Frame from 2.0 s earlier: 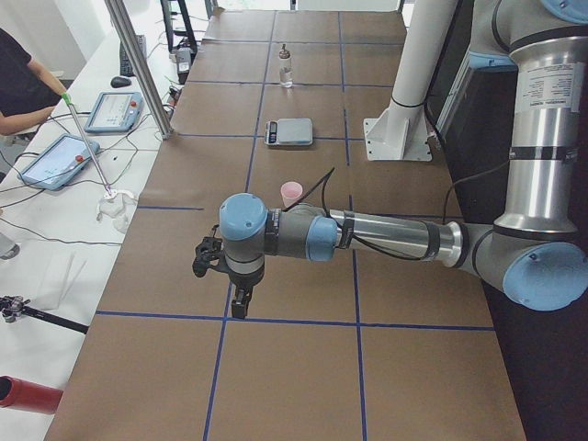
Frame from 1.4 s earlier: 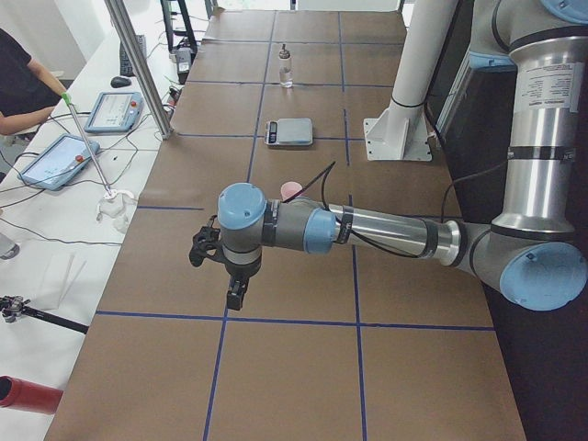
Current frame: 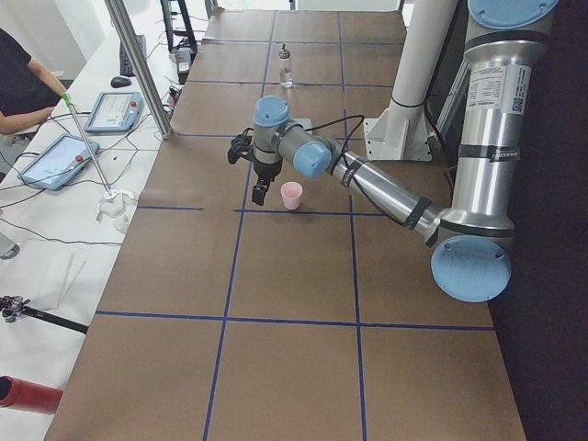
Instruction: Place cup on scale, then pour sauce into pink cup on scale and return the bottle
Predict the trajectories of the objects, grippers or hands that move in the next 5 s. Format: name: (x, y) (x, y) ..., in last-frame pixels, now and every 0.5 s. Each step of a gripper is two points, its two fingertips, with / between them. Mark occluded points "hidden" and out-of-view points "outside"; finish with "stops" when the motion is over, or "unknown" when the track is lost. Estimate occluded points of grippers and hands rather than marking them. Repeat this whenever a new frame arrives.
pink cup: (291, 195) (291, 195) (291, 195) (291, 195) (291, 195) (293, 191) (296, 185) (293, 153) (287, 129) (286, 122) (286, 116)
robot's left gripper: (261, 204)/(271, 182) (282, 200)/(285, 179) (289, 207)/(292, 187) (291, 208)/(294, 189) (292, 211)/(294, 194) (293, 206)/(294, 200) (296, 192)/(296, 191) (294, 159)/(294, 158) (290, 125)/(290, 125) (295, 116)/(295, 115) (290, 120)/(290, 119)

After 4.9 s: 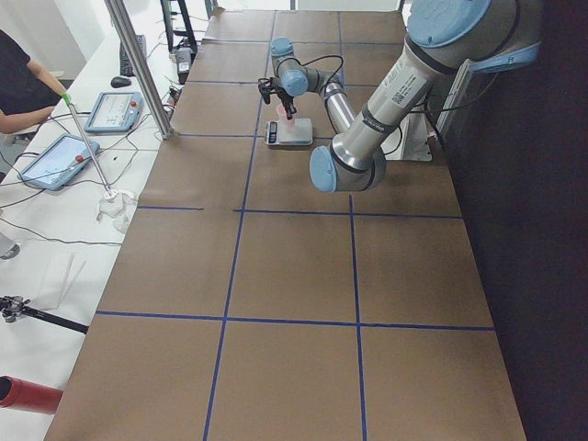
robot's left gripper: (290, 119)/(290, 118) (290, 123)/(290, 122) (293, 125)/(291, 121) (299, 122)/(293, 106) (296, 128)/(295, 110) (267, 142)/(270, 124) (243, 159)/(251, 141) (224, 190)/(239, 173) (221, 215)/(240, 198) (220, 225)/(239, 207) (220, 226)/(239, 208)
robot's right gripper: outside outside outside outside outside (297, 11)/(299, 3) (302, 49)/(305, 40) (306, 61)/(307, 52) (301, 57)/(301, 49) (296, 56)/(297, 46) (297, 64)/(298, 54)

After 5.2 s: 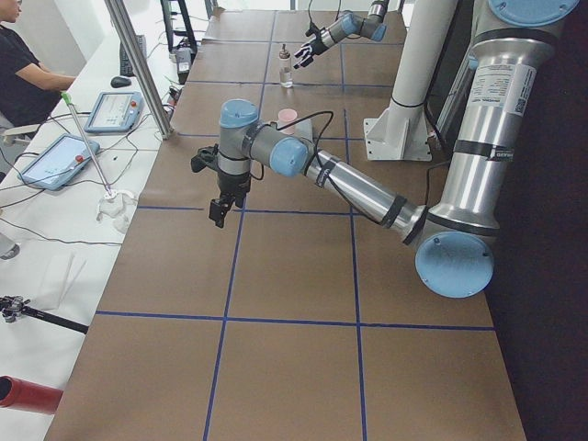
clear glass sauce bottle: (286, 68) (286, 68) (286, 68) (286, 68) (286, 68) (286, 68) (286, 68) (285, 67) (282, 65) (279, 61) (275, 56)
robot's right gripper: (296, 67)/(297, 56) (293, 72)/(294, 61) (291, 72)/(292, 61) (290, 75)/(291, 64) (289, 77)/(290, 66) (286, 76)/(288, 64) (284, 77)/(286, 65) (283, 77)/(286, 65) (279, 73)/(281, 65) (274, 67)/(275, 59) (271, 64)/(272, 55)

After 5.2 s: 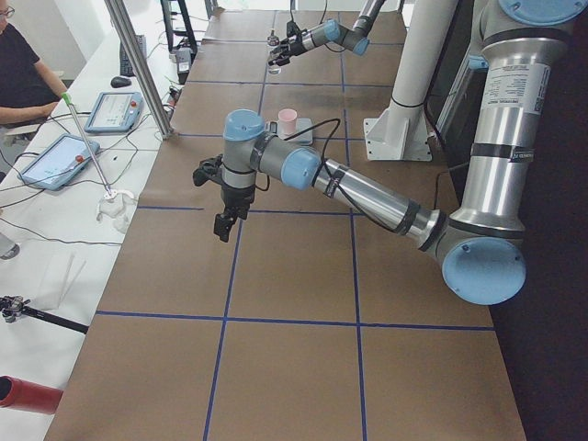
clear glass sauce bottle: (274, 54) (274, 59) (275, 63) (275, 68) (275, 73) (275, 78) (275, 76) (274, 73) stops
robot's left gripper: (224, 240)/(242, 220) (225, 281)/(243, 255) (229, 314)/(248, 286) (229, 315)/(248, 288) (228, 315)/(248, 287) (228, 314)/(247, 287) (226, 314)/(246, 287) (224, 314)/(244, 286) (224, 315)/(244, 287) (220, 316)/(240, 289) (218, 316)/(238, 288)
robot's right gripper: (270, 63)/(271, 54) (269, 63)/(268, 52) (270, 73)/(268, 59) (275, 82)/(271, 68) (275, 88)/(270, 73) (272, 85)/(268, 72) (270, 79)/(267, 67) (268, 74)/(266, 63) (268, 71)/(266, 62) stops

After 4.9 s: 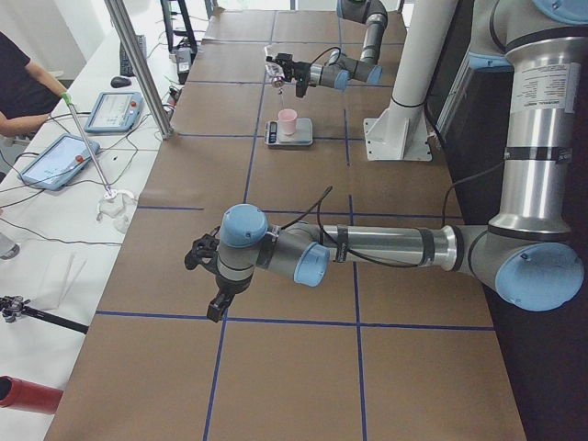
clear glass sauce bottle: (274, 70) (275, 72) (275, 73) (275, 75) (276, 76) (277, 76) (278, 76) (280, 68) (280, 64) stops
robot's left gripper: (219, 316)/(238, 288) (217, 314)/(237, 286) (215, 311)/(235, 284) (214, 310)/(234, 283) (212, 309)/(233, 282) (211, 308)/(232, 281) (209, 304)/(230, 277) (208, 300)/(230, 273) stops
robot's right gripper: (268, 69)/(267, 59) (269, 71)/(268, 60) (270, 77)/(268, 64) (271, 80)/(269, 66) (273, 86)/(271, 71) (274, 88)/(273, 73) (274, 86)/(273, 73) (278, 76)/(277, 67) (277, 69)/(278, 61) (277, 69)/(279, 62) (278, 73)/(280, 65)

